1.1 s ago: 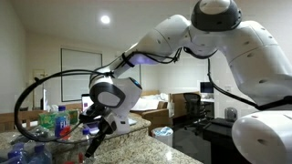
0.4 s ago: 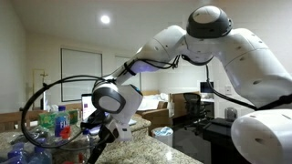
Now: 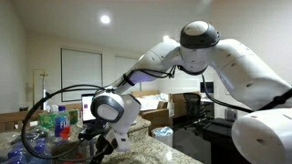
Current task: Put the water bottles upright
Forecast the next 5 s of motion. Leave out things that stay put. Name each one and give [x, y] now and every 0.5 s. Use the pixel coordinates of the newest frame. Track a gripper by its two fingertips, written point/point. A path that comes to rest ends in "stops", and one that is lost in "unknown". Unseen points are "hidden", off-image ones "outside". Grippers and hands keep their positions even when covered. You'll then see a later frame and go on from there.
gripper: outside outside outside outside [90, 162]/[98, 147] [89, 161]/[97, 146] outside/[94, 162] outside outside outside outside

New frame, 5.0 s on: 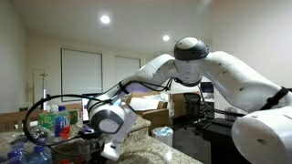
clear Fiji water bottle with blue cap: [68, 162] [68, 162] [68, 162] [68, 162] [69, 162] [75, 162] [74, 160] [61, 153] [62, 156] [63, 155] [64, 156]
gripper: outside outside outside outside outside/[84, 162] outside/[83, 161] [75, 160]/[82, 156] [62, 131]/[70, 128] [57, 121]/[64, 118] [52, 119]/[67, 114] [51, 119]/[69, 113]

